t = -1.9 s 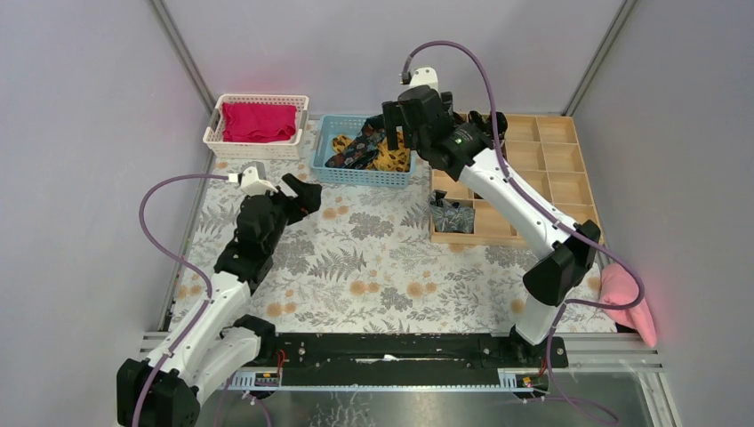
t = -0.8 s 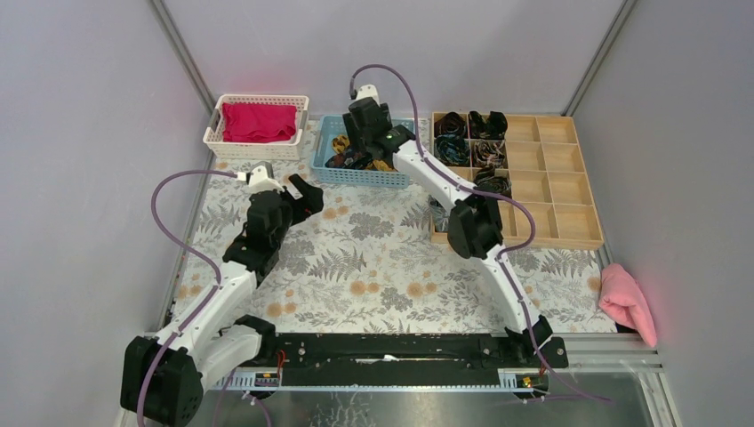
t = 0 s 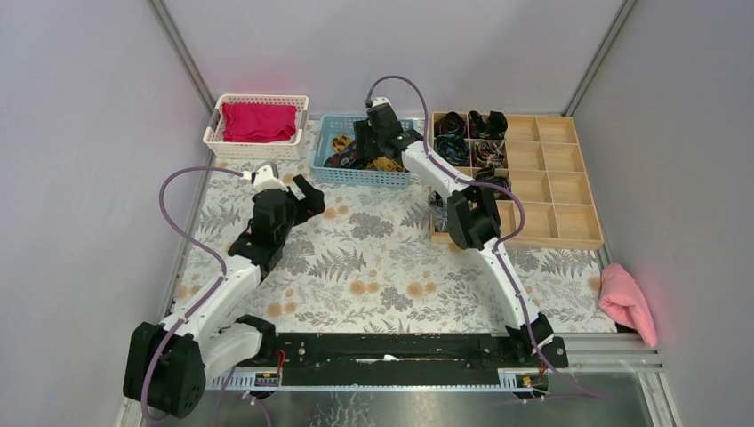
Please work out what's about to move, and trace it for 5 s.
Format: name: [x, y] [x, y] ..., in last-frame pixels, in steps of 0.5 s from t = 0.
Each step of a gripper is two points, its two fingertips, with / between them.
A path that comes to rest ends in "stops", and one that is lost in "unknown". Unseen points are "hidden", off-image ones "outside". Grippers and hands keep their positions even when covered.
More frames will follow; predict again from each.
dark floral necktie: [359, 146] [359, 146] [357, 144] [374, 137] [412, 173] [426, 234] [396, 270] [380, 279] stops
robot's left gripper: [295, 202]/[322, 191] [296, 204]/[322, 193] [296, 203]/[322, 193] [295, 201]/[321, 191] [303, 197]/[328, 189] [318, 197]/[342, 192] [296, 199]/[322, 192] [282, 210]/[309, 198] [311, 212]/[338, 205] [344, 210]/[371, 209] [355, 214]/[382, 216]
robot's right gripper: [358, 151]/[378, 148] [360, 158]/[365, 157] [362, 145]/[362, 145] [377, 109]/[377, 109] [438, 126]/[438, 126] [430, 221]/[430, 221] [360, 271]/[360, 271] [340, 281]/[358, 267] [423, 247]/[434, 246] [486, 266]/[486, 266] [503, 261]/[503, 261]

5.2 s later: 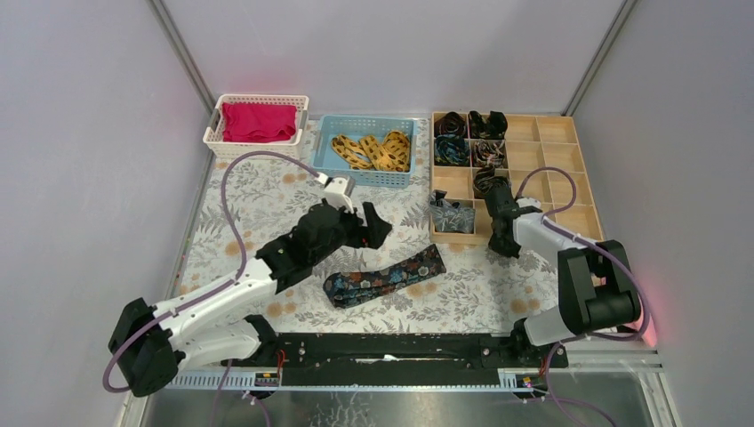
dark floral necktie: [383, 278] [383, 278] [383, 278] [383, 279] [383, 280] [374, 283] [395, 278] [422, 270] [429, 268] [416, 269] [409, 269]
wooden compartment tray: [514, 179] [514, 173] [514, 168] stops
robot's left gripper: [365, 221]/[391, 226] [417, 246]/[446, 264] [412, 253]/[439, 272] [417, 254]/[422, 257] [372, 246]/[378, 248] [349, 252]/[356, 253] [351, 250]/[357, 251] [335, 246]/[345, 247] [312, 282]/[342, 277] [313, 249]/[344, 241] [310, 232]/[333, 232]
robot's right gripper: [506, 254]/[506, 254] [508, 225]/[508, 225] [496, 214]/[496, 214] [490, 218]/[490, 218] [445, 240]/[450, 241] [426, 256]/[426, 256] [475, 250]/[475, 250] [523, 242]/[523, 242] [535, 246]/[535, 246] [515, 230]/[516, 230] [503, 221]/[504, 221]

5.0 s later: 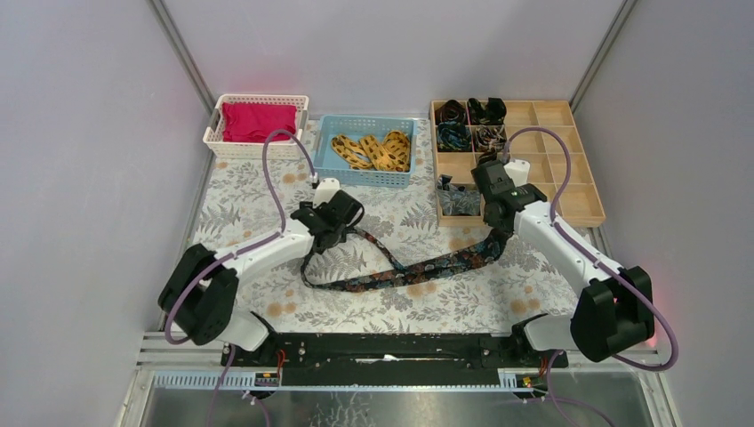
dark floral necktie: [409, 269] [409, 269] [409, 269] [411, 271] [418, 273] [436, 269] [433, 270] [432, 270] [430, 269] [430, 261] [434, 259]
robot's left gripper: [310, 232]/[332, 231] [326, 234]/[334, 235] [331, 241]/[331, 241] [332, 263]/[332, 263] [312, 305]/[312, 305] [311, 314]/[318, 313] [322, 301]/[335, 299] [324, 283]/[330, 282] [303, 246]/[308, 245] [286, 240]/[294, 238] [296, 238]/[311, 236]
robot's right gripper: [503, 220]/[504, 221] [504, 220]/[504, 220] [504, 220]/[504, 220] [506, 226]/[506, 226] [505, 226]/[506, 226] [496, 216]/[508, 219] [448, 254]/[448, 254] [401, 280]/[401, 280] [346, 302]/[346, 302] [341, 276]/[341, 276] [381, 269]/[381, 269]

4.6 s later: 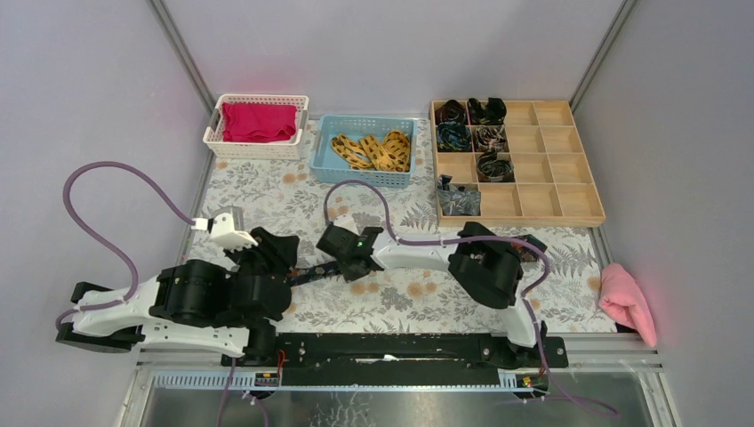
dark floral necktie: [430, 258] [436, 259] [442, 259] [458, 259] [475, 262] stops
robot's left gripper: [287, 240]/[298, 237] [301, 238]/[315, 236] [296, 237]/[310, 235] [302, 237]/[317, 236] [300, 237]/[316, 237] [267, 224]/[279, 221] [263, 226]/[274, 224] [264, 227]/[275, 225] [224, 216]/[230, 212] [231, 217]/[239, 213] [236, 219]/[244, 215]
robot's right gripper: [353, 274]/[353, 274] [385, 262]/[385, 262] [393, 255]/[393, 255] [431, 263]/[431, 263] [438, 258]/[438, 258] [368, 267]/[368, 267] [352, 280]/[352, 280] [350, 254]/[355, 252] [320, 280]/[333, 273] [330, 285]/[342, 279] [342, 287]/[342, 286]

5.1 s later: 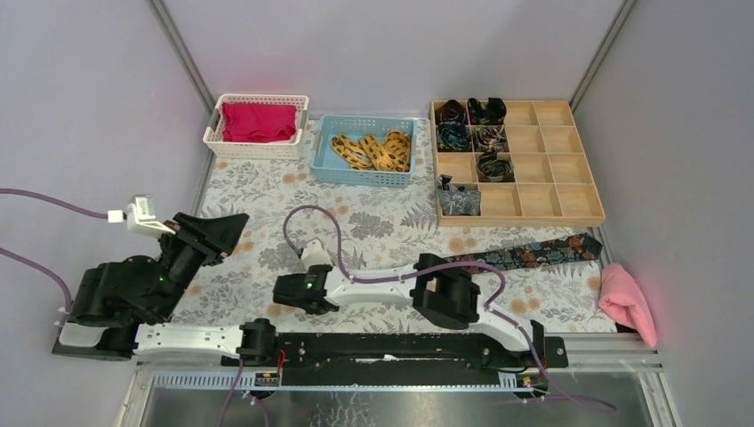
dark floral necktie: [476, 262] [502, 257] [507, 256] stops
robot's left gripper: [238, 218]/[246, 215] [288, 226]/[298, 225] [349, 241]/[360, 243] [380, 239]/[383, 240] [407, 254]/[407, 254] [409, 263]/[409, 263] [406, 264]/[406, 264] [395, 232]/[401, 234] [343, 224]/[351, 225] [331, 228]/[339, 230] [332, 229]/[339, 230]
robot's right gripper: [343, 286]/[343, 286] [367, 270]/[367, 270] [401, 269]/[401, 269] [417, 268]/[417, 268] [425, 272]/[427, 272] [423, 266]/[429, 266] [426, 256]/[434, 257] [411, 259]/[424, 259] [382, 268]/[402, 263] [387, 267]/[403, 263] [397, 263]/[400, 263]

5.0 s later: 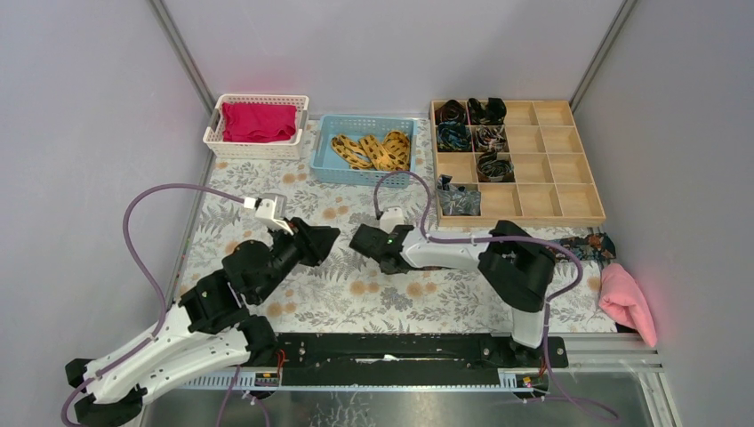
robot's left gripper: [333, 229]/[340, 230] [343, 232]/[349, 233] [363, 233]/[366, 234] [371, 256]/[380, 259] [383, 265]/[400, 276] [401, 272]/[411, 279] [410, 271]/[418, 277] [409, 250]/[425, 260] [395, 254]/[404, 258] [395, 254]/[403, 257] [373, 233]/[383, 233]
robot's right gripper: [396, 264]/[399, 264] [384, 266]/[386, 265] [393, 274]/[395, 275] [393, 270]/[395, 271] [407, 271]/[408, 272] [420, 269]/[421, 270] [430, 279]/[434, 281] [434, 273]/[438, 274] [436, 270]/[442, 272] [438, 257]/[451, 261] [418, 265]/[440, 262]

